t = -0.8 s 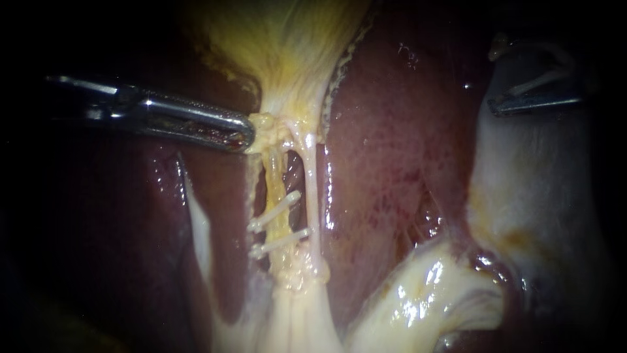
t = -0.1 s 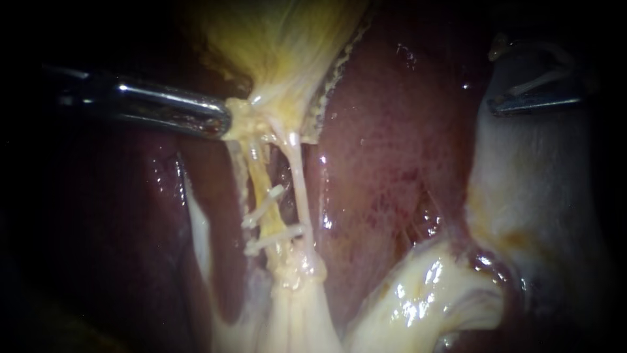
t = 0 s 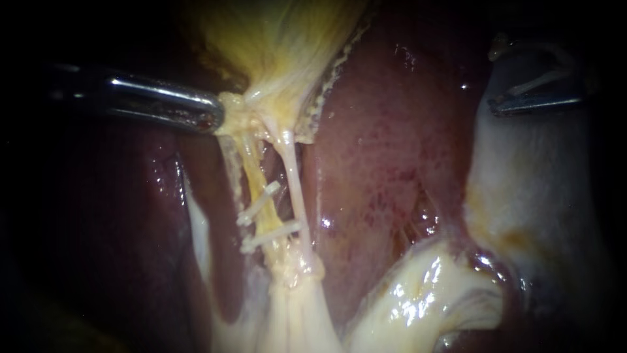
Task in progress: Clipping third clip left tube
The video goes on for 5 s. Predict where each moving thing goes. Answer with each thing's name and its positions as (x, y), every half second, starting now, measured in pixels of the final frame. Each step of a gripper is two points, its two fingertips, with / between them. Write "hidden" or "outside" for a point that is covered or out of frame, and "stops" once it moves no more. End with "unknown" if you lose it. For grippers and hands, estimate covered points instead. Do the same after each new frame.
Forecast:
white surgical clip: (536, 69) (517, 77) (493, 88) (450, 114) (400, 132) (353, 150) (319, 164) (306, 166) (298, 169) (291, 171) (282, 171)
left gripper: (229, 111)/(225, 127) (222, 103)/(218, 120) (216, 97)/(212, 114) (216, 97)/(212, 114) (217, 99)/(213, 115) (218, 100)/(214, 117) (219, 101)/(215, 118) stops
right gripper: (492, 43)/(490, 109) (474, 51)/(472, 116) (453, 63)/(449, 128) (411, 90)/(404, 156) (365, 109)/(353, 172) (319, 127)/(305, 189) (285, 144)/(271, 202) (274, 146)/(257, 199) (267, 150)/(252, 202) (261, 151)/(246, 203) (257, 148)/(242, 199)

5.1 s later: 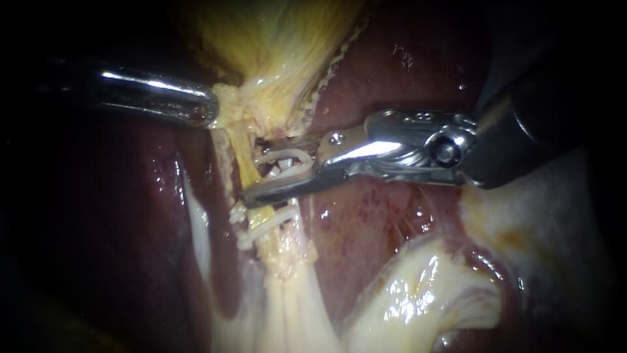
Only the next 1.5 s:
white surgical clip: (280, 171) (265, 152) (252, 136) (250, 132)
right gripper: (257, 147)/(241, 198) (231, 141)/(221, 177) (209, 136)/(204, 159) (206, 137)/(201, 148)

